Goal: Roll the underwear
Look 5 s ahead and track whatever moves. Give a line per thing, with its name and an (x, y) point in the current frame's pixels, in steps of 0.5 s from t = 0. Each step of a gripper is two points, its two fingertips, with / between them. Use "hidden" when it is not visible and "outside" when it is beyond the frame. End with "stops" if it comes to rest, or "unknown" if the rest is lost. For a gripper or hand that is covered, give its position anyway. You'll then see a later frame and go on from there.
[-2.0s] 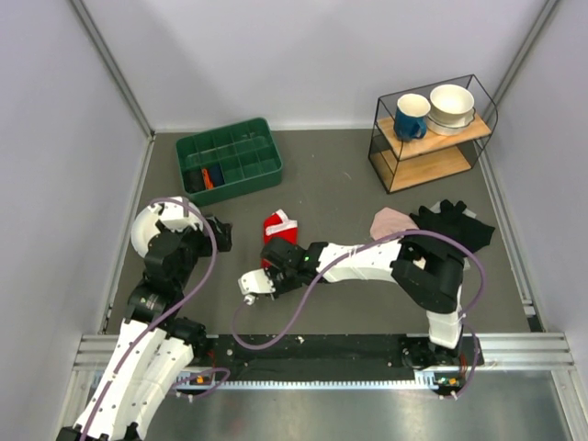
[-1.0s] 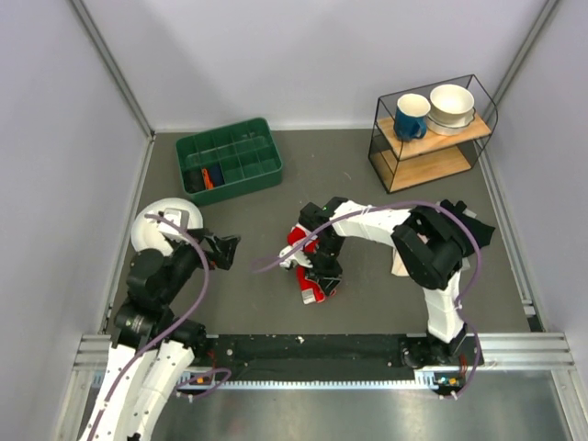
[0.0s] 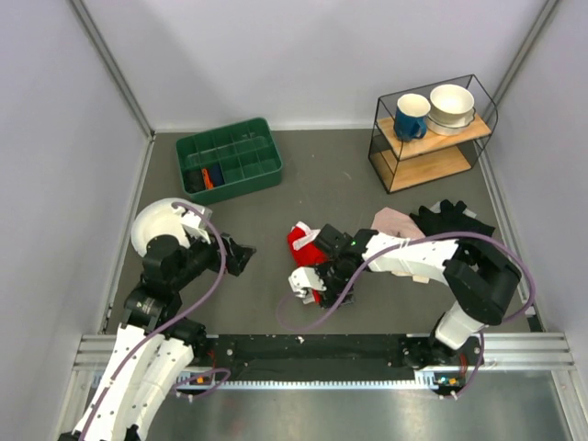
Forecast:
robot's left gripper: (229, 239)/(254, 247) (233, 241)/(258, 251) (238, 241)/(261, 253) (223, 220)/(250, 246) (245, 223)/(260, 259) (309, 274)/(310, 308) (316, 275)/(317, 306) (317, 280)/(317, 291) (317, 284)/(317, 284) (311, 278)/(311, 278) (309, 268)/(309, 268)
robot's right gripper: (334, 305)/(325, 286) (327, 299)/(318, 279) (321, 292)/(318, 287) (323, 289)/(322, 287) (324, 287)/(324, 286) (324, 287)/(324, 285) (324, 287)/(324, 285) (324, 287)/(324, 285) (326, 285)/(324, 280) (337, 261)/(336, 254) (345, 275)/(341, 262)

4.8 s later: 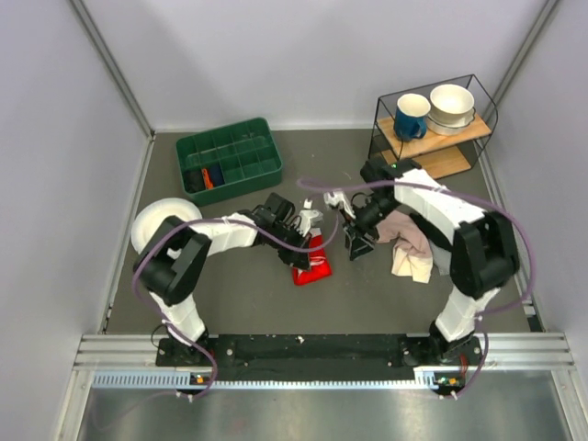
robot's left gripper: (309, 269)/(309, 269) (309, 267)/(309, 267) (305, 259)/(311, 260) (267, 233)/(276, 236) (232, 217)/(248, 229) (217, 216)/(240, 235) (250, 231)/(262, 256) (311, 269)/(312, 292) (319, 272)/(319, 289) (314, 279)/(314, 280) (313, 273)/(313, 274)
robot's right gripper: (348, 260)/(346, 249) (328, 287)/(319, 272) (321, 281)/(314, 268) (319, 278)/(313, 266) (313, 269)/(312, 266) (320, 287)/(319, 286) (324, 280)/(324, 279) (324, 276)/(324, 276) (324, 276)/(324, 276) (325, 276)/(325, 275) (339, 245)/(339, 241)

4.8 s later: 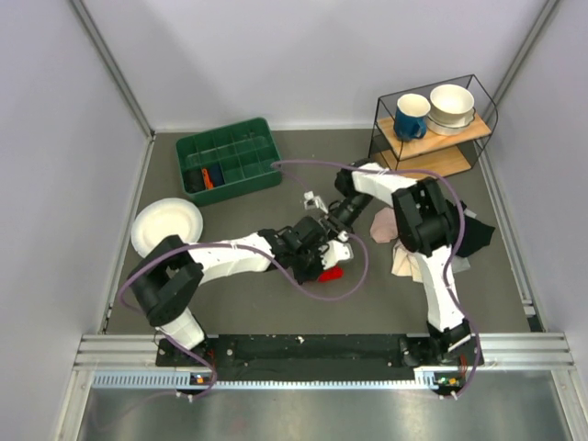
red underwear with white waistband: (322, 263) (316, 260) (311, 258) (310, 258) (311, 257) (313, 256) (315, 255) (315, 255) (315, 254) (314, 251) (313, 248)
robot's left gripper: (315, 278)/(315, 278) (309, 269)/(310, 269) (308, 267)/(310, 268) (293, 255)/(302, 257) (270, 243)/(282, 247) (279, 249)/(289, 262) (313, 242)/(317, 262) (309, 248)/(310, 266) (309, 244)/(310, 263) (309, 253)/(309, 253) (309, 249)/(309, 250)
robot's right gripper: (330, 261)/(330, 258) (347, 248)/(346, 241) (329, 281)/(320, 265) (319, 267)/(314, 257) (317, 263)/(315, 257) (317, 256)/(316, 254) (317, 255)/(317, 254) (317, 255)/(317, 254) (317, 255)/(317, 254) (320, 252)/(320, 250) (344, 230)/(345, 225)

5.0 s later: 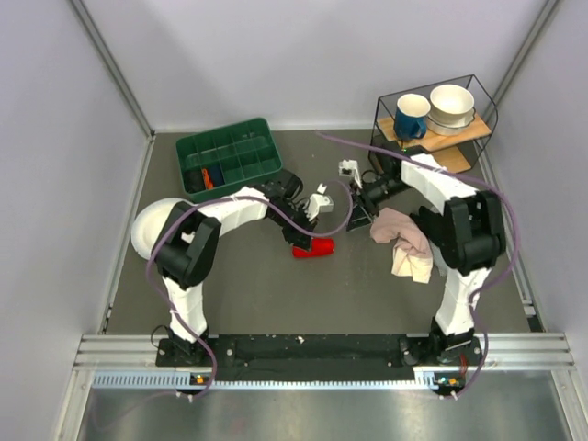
red underwear with white waistband: (313, 248) (313, 248) (313, 248) (313, 248) (313, 248) (313, 248) (313, 248) (313, 249) (311, 252) (299, 237) (248, 181)
robot's left gripper: (309, 249)/(309, 250) (309, 249)/(310, 249) (308, 246)/(311, 249) (307, 246)/(311, 249) (306, 244)/(311, 248) (295, 229)/(305, 236) (300, 241)/(311, 247) (306, 247)/(310, 249) (309, 248)/(310, 249) (299, 239)/(301, 240) (240, 183)/(243, 183)
robot's right gripper: (345, 230)/(345, 225) (331, 256)/(329, 248) (322, 251)/(320, 244) (320, 250)/(317, 237) (320, 245)/(319, 240) (320, 245)/(320, 242) (320, 245)/(320, 242) (320, 246)/(319, 243) (322, 254)/(320, 242) (331, 250)/(329, 229) (337, 250)/(336, 229)

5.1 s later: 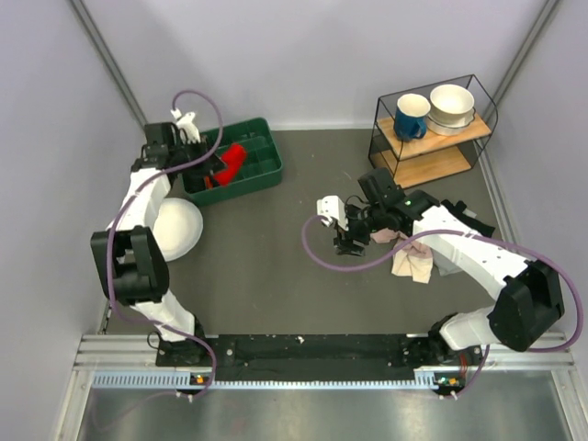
robot's left gripper: (224, 167)/(227, 167) (216, 166)/(218, 165) (227, 170)/(229, 168) (230, 178)/(232, 177) (231, 181)/(236, 178) (227, 177)/(239, 172) (235, 179)/(238, 177) (233, 180)/(242, 177) (230, 172)/(240, 168) stops

